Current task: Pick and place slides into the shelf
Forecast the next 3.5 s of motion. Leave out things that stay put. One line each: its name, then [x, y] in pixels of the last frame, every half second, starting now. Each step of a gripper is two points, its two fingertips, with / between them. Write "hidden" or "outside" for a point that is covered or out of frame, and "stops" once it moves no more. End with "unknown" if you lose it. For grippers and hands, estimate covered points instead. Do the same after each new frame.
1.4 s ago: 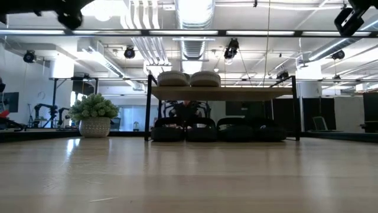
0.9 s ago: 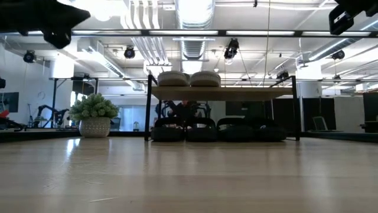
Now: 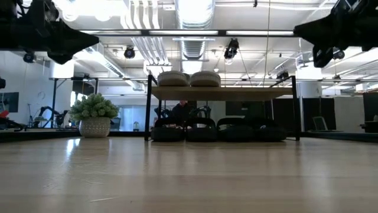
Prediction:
robot's left gripper: [97, 40]/[97, 40] [97, 41]/[97, 41] [98, 48]/[98, 48] [99, 55]/[99, 55] stops
robot's right gripper: [293, 29]/[293, 30] [291, 44]/[291, 45] [297, 45]/[297, 45] [293, 53]/[293, 53] stops

